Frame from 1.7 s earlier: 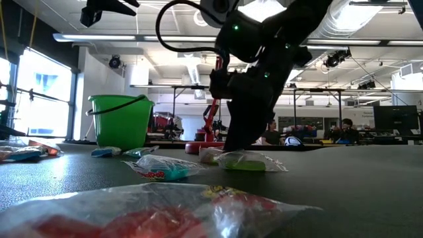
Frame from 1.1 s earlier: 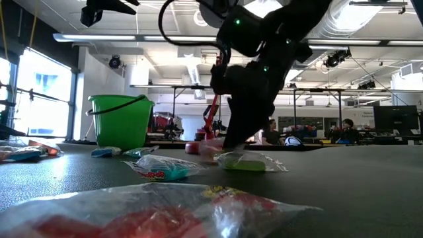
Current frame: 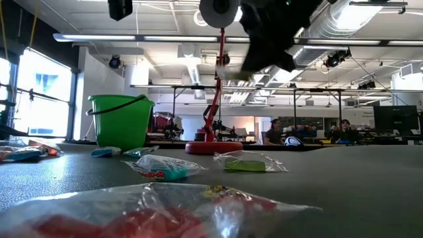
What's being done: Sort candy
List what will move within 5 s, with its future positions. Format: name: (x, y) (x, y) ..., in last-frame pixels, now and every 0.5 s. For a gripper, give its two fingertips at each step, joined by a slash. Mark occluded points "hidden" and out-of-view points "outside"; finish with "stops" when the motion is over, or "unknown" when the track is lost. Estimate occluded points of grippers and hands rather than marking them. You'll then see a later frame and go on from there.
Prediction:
small green wrapped candy: (235, 75) (226, 130) (218, 154) (215, 154) (216, 154) (214, 156) (212, 158) stops
red wrapped candy: hidden hidden hidden hidden hidden hidden (235, 154) (231, 153) (229, 152) (229, 152) (226, 140)
right gripper: (240, 72)/(244, 73) (234, 128)/(238, 130) (226, 152)/(231, 153) (224, 153)/(230, 154) (225, 154)/(236, 155) (225, 154)/(243, 155) (225, 150)/(241, 152) (232, 151)/(244, 153) (236, 155)/(246, 155) (237, 155)/(243, 156) (233, 143)/(237, 143)

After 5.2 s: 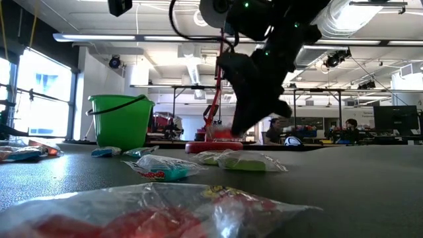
red wrapped candy: (223, 133) (200, 52) hidden hidden hidden hidden hidden hidden hidden (135, 17) (120, 42)
left gripper: outside outside outside outside outside outside outside outside outside (138, 12)/(139, 8) (122, 40)/(124, 37)
right gripper: (231, 134)/(235, 135) (205, 52)/(208, 55) outside outside outside outside outside outside outside outside outside

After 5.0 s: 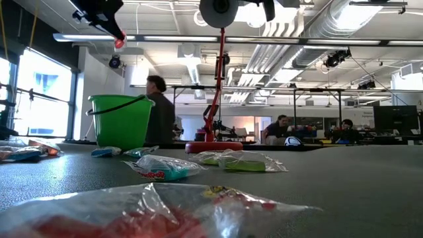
red wrapped candy: (120, 42) (127, 67) hidden hidden hidden hidden hidden hidden hidden hidden hidden
green wrapped candy: (250, 162) (250, 162) (250, 162) (250, 162) (250, 162) (250, 162) (250, 162) (248, 163) (243, 163) (238, 159) (226, 129)
left gripper: (122, 40)/(124, 37) (130, 67)/(132, 64) (137, 59)/(139, 53) (144, 51)/(146, 42) (154, 37)/(156, 27) (159, 23)/(160, 10) (162, 13)/(161, 11) (162, 8)/(161, 7) stops
right gripper: outside (217, 0)/(221, 8) (235, 23)/(244, 35) (254, 46)/(266, 61) (267, 116)/(277, 123) (264, 138)/(269, 143) (256, 153)/(265, 156) (260, 160)/(271, 164) (249, 159)/(260, 166) (251, 163)/(256, 165) (233, 128)/(237, 130)

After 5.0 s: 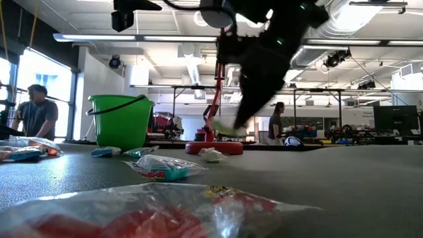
green wrapped candy: (226, 129) (207, 84) (188, 40) (178, 11) (179, 6) (180, 1) (184, 4) (183, 2) (182, 0) hidden hidden
left gripper: (162, 9)/(161, 7) (164, 8)/(163, 7) (167, 8)/(166, 6) (170, 7)/(169, 4) (175, 4)/(174, 2) (180, 1)/(178, 0) (184, 1)/(182, 0) (184, 1)/(183, 0) (184, 0)/(182, 0) outside outside
right gripper: (233, 128)/(237, 130) (212, 85)/(215, 87) (191, 41)/(193, 44) (179, 13)/(181, 15) (181, 7)/(183, 9) (184, 1)/(186, 3) (185, 4)/(187, 7) (185, 2)/(187, 4) outside outside outside

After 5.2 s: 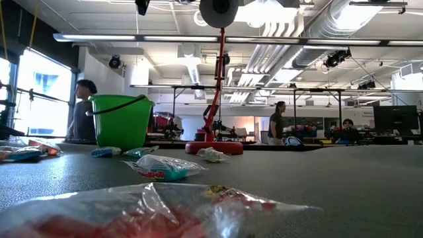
small green wrapped candy: (213, 155) (213, 155) (213, 155) (213, 155) (213, 155) (213, 155) (212, 155) (208, 155) (199, 154) (196, 145) (185, 106)
green wrapped candy: hidden (135, 26) (113, 60) (114, 79) hidden hidden hidden hidden hidden hidden hidden
left gripper: outside (137, 24)/(139, 22) (115, 59)/(118, 57) (121, 83)/(125, 81) (133, 76)/(139, 71) (148, 44)/(151, 35) (161, 18)/(162, 7) (164, 14)/(163, 12) stops
right gripper: outside (197, 15)/(213, 19) (198, 18)/(212, 25) (195, 18)/(211, 28) (196, 37)/(214, 50) (202, 87)/(224, 99) (205, 131)/(230, 141) (198, 150)/(219, 158) (192, 153)/(209, 159) (198, 148)/(204, 150) (187, 106)/(190, 109)

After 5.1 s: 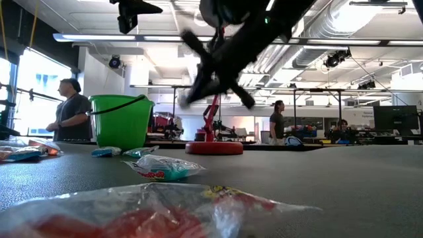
small green wrapped candy: (184, 100) (189, 29) hidden hidden hidden hidden hidden hidden (146, 30) (122, 74) (126, 87)
left gripper: (163, 11)/(162, 9) outside outside outside outside outside outside outside (152, 28)/(153, 26) (125, 71)/(128, 68) (124, 78)/(128, 76)
right gripper: (185, 100)/(188, 103) (188, 30)/(190, 33) outside outside outside outside outside outside (194, 6)/(209, 14) (195, 12)/(204, 26) (200, 20)/(210, 34)

